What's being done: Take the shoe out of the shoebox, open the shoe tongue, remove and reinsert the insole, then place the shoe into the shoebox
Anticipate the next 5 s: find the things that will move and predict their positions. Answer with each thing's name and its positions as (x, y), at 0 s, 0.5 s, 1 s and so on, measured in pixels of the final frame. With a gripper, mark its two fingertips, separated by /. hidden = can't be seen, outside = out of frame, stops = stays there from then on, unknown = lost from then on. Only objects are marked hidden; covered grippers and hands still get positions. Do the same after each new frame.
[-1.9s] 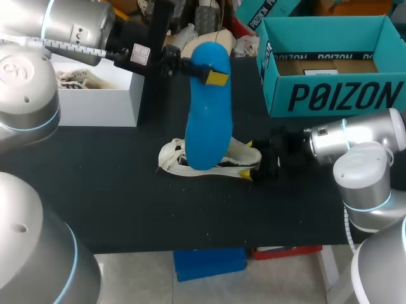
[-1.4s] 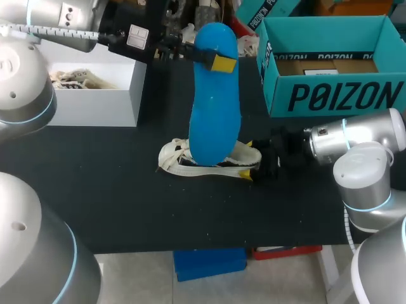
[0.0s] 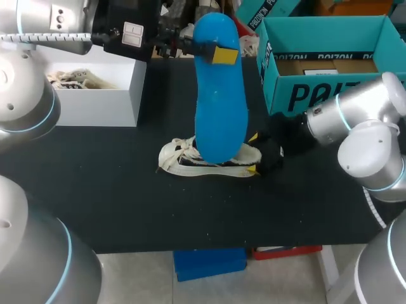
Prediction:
robot's right gripper: (247, 170)/(249, 147) (246, 164)/(246, 140) (245, 166)/(245, 143) (245, 171)/(246, 147) (242, 170)/(243, 146) (240, 161)/(243, 137) (244, 164)/(246, 139) (246, 166)/(247, 141) (251, 168)/(252, 143) (253, 157)/(255, 133) (233, 149)/(233, 125)

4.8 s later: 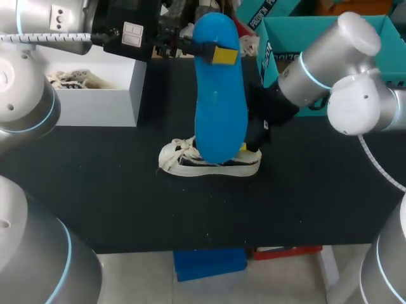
white and black sneaker: (210, 157) (210, 157) (210, 157) (210, 157) (210, 157) (210, 157) (214, 150) (229, 131) (231, 130) (229, 134) (226, 137)
robot's right gripper: (241, 151)/(242, 126) (223, 151)/(223, 127) (217, 153)/(218, 135) (217, 149)/(217, 148) (217, 148)/(217, 148) (217, 148)/(217, 148) (218, 143)/(218, 143) (240, 124)/(241, 124) (239, 127)/(240, 127) (236, 131)/(237, 131) (234, 139)/(234, 139)

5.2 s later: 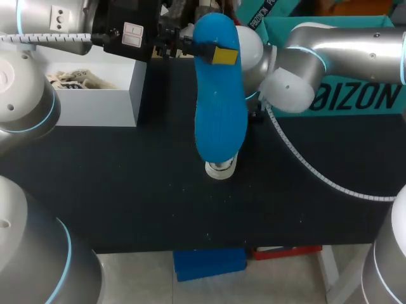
blue and white insole: (220, 90) (220, 90) (220, 90) (220, 90) (220, 90) (220, 90) (220, 90) (230, 99) (241, 106) (251, 126) (232, 145)
robot's left gripper: (236, 56)/(236, 57) (236, 56)/(236, 57) (236, 56)/(236, 57) (236, 56)/(236, 57) (236, 56)/(236, 57) (236, 56)/(236, 57) (236, 56)/(236, 57) (250, 92)/(251, 95) (261, 101)/(261, 105) (271, 133)/(271, 138) (240, 152)/(240, 156)
robot's right gripper: (236, 139)/(236, 139) (232, 129)/(247, 132) (234, 111)/(262, 123) (239, 109)/(262, 125) (249, 90)/(264, 112) (251, 81)/(257, 105) (250, 80)/(252, 104) stops

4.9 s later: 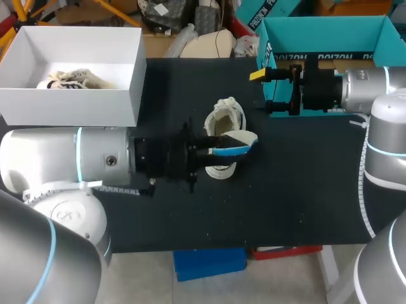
blue and white insole: (235, 143) (222, 156) (225, 157) (225, 153) (223, 142) (222, 130) (220, 119) (219, 114) stops
robot's left gripper: (247, 148)/(247, 152) (226, 165)/(226, 169) (228, 168)/(229, 171) (232, 180)/(232, 183) (231, 160)/(231, 162) (229, 138)/(228, 139) stops
robot's right gripper: (250, 79)/(251, 103) (250, 79)/(251, 103) (249, 79)/(251, 103) (250, 79)/(251, 103) (250, 79)/(252, 103) (250, 79)/(252, 103) (250, 79)/(251, 103) (239, 96)/(241, 117) (229, 103)/(229, 114) (222, 102)/(223, 109) (221, 105)/(221, 106)

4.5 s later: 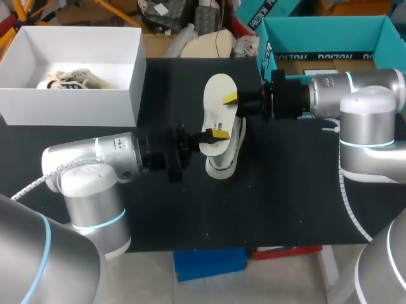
robot's left gripper: (228, 137)/(228, 139) (227, 137)/(227, 139) (209, 126)/(206, 138) (191, 105)/(179, 126) (200, 96)/(177, 110) (204, 109)/(170, 116) (210, 119)/(171, 124) (217, 123)/(177, 125) (227, 128)/(188, 128) (229, 112)/(192, 113) (225, 82)/(190, 83)

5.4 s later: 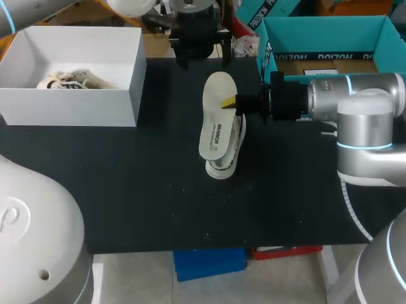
robot's left gripper: (224, 67)/(191, 69) (231, 66)/(198, 67) (226, 93)/(191, 94) (226, 128)/(188, 131) (216, 119)/(182, 131) (204, 115)/(178, 137) (196, 112)/(183, 139) (185, 112)/(185, 137) (201, 112)/(206, 132) (220, 118)/(221, 126) (224, 122)/(224, 123)

